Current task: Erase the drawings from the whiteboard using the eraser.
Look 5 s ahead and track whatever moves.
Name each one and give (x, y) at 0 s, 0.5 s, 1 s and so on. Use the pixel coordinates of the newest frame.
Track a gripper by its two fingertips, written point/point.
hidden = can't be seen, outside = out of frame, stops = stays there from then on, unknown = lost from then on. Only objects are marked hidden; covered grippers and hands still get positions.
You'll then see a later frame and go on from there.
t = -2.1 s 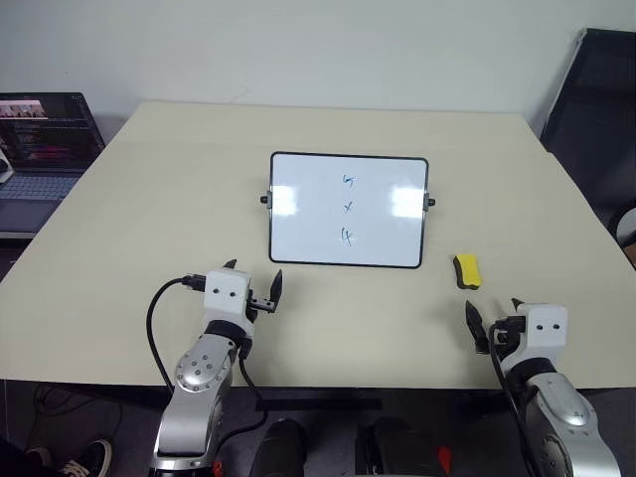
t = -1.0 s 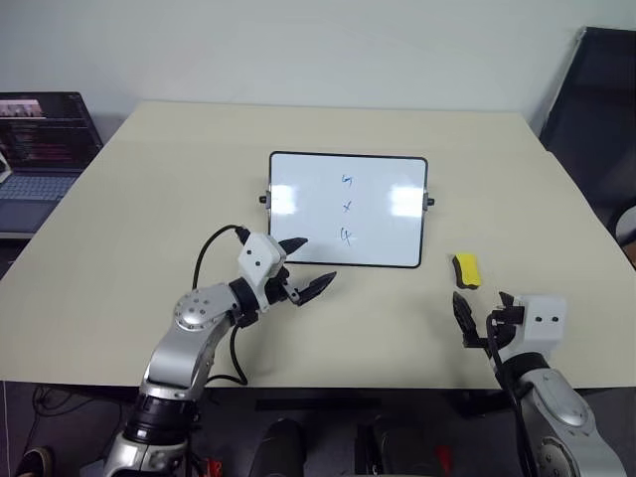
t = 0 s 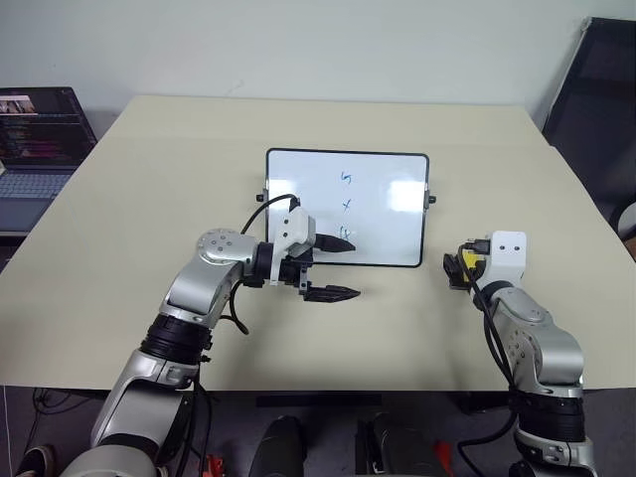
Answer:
yellow and black eraser: (471, 271) (471, 269) (463, 265) (421, 236) (373, 164) (348, 168) (352, 172) (356, 176) (352, 182) (343, 172) (346, 181)
left gripper: (357, 248)/(361, 293) (356, 253)/(362, 298) (352, 251)/(361, 294) (328, 225)/(350, 261) (303, 204)/(332, 235) (293, 204)/(322, 233) (296, 204)/(325, 233) (299, 204)/(328, 234) (300, 204)/(329, 234) stops
right gripper: (444, 253)/(489, 255) (451, 256)/(483, 257) (447, 255)/(469, 254) (401, 230)/(422, 224) (354, 163)/(374, 153) (334, 172)/(352, 159) (338, 176)/(356, 163) (343, 179)/(361, 166) (340, 185)/(357, 172) (330, 175)/(348, 162) (333, 184)/(351, 171)

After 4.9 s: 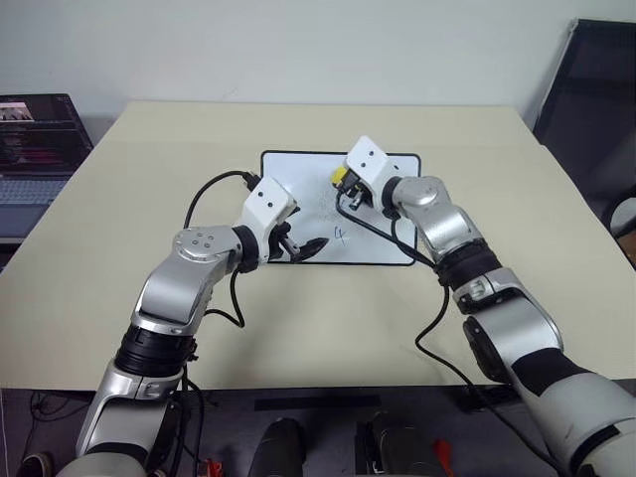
yellow and black eraser: (346, 181) (347, 183) (351, 185) (379, 175) (413, 235) (382, 239) (352, 203) (348, 216) (346, 192) (350, 193) (344, 203)
left gripper: (300, 209)/(330, 238) (302, 209)/(331, 239) (300, 211)/(330, 241) (285, 215)/(316, 243) (266, 223)/(297, 248) (265, 221)/(294, 248) (278, 227)/(304, 257) (282, 236)/(308, 266) (288, 241)/(313, 271) stops
right gripper: (333, 184)/(351, 171) (334, 186)/(352, 173) (337, 187)/(356, 175) (359, 173)/(382, 163) (390, 230)/(411, 222) (360, 237)/(381, 226) (336, 206)/(354, 193) (334, 220)/(351, 207) (332, 195)/(350, 182) (337, 196)/(354, 183) (331, 207)/(348, 194)

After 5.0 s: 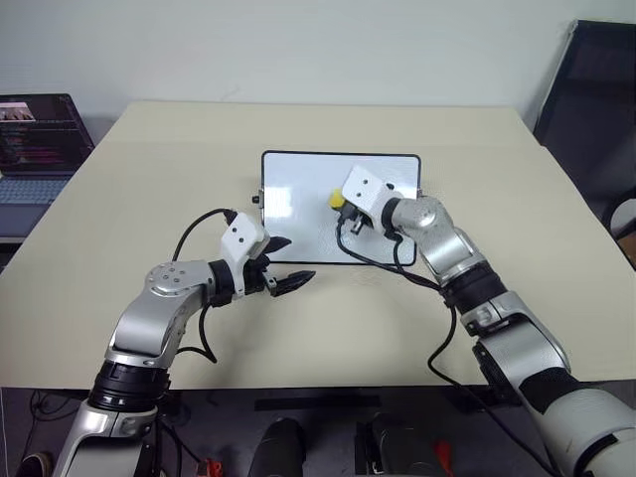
yellow and black eraser: (344, 203) (346, 180) (338, 210) (357, 237) (382, 263) (388, 267) (363, 251) (347, 241) (348, 240) (350, 239) (363, 222)
left gripper: (292, 241)/(317, 271) (296, 240)/(320, 269) (297, 240)/(321, 271) (287, 240)/(312, 271) (275, 241)/(301, 271) (268, 241)/(295, 271) (268, 247)/(294, 277) (270, 252)/(295, 283) (273, 255)/(297, 286) (276, 257)/(298, 289) (285, 255)/(306, 290)
right gripper: (331, 207)/(348, 194) (332, 183)/(350, 170) (326, 214)/(342, 200) (340, 240)/(358, 226) (360, 263)/(380, 250) (364, 267)/(384, 255) (346, 254)/(363, 241) (335, 248)/(349, 233) (337, 248)/(350, 231) (339, 247)/(352, 230) (350, 228)/(365, 213)

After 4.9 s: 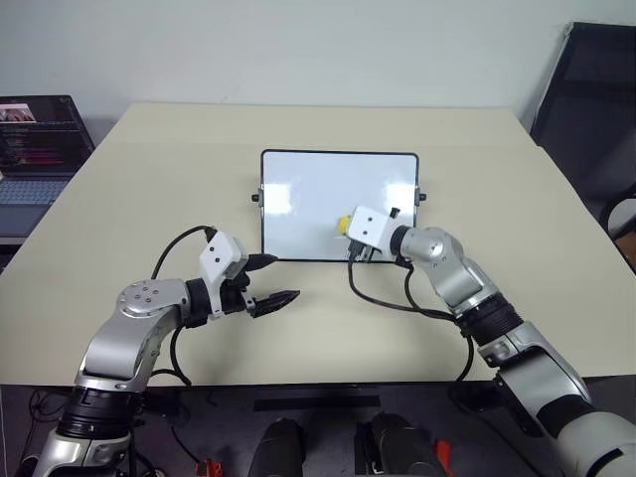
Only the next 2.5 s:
yellow and black eraser: (352, 229) (406, 197) (458, 255) (456, 256) (452, 259) (454, 262)
left gripper: (279, 258)/(301, 291) (308, 243)/(327, 283) (365, 242)/(376, 286) (384, 247)/(388, 292) (364, 249)/(375, 288) (254, 241)/(293, 256)
right gripper: (341, 236)/(354, 220) (388, 197)/(408, 187) (443, 249)/(466, 245) (440, 248)/(467, 245) (432, 248)/(477, 247) (441, 260)/(488, 254)

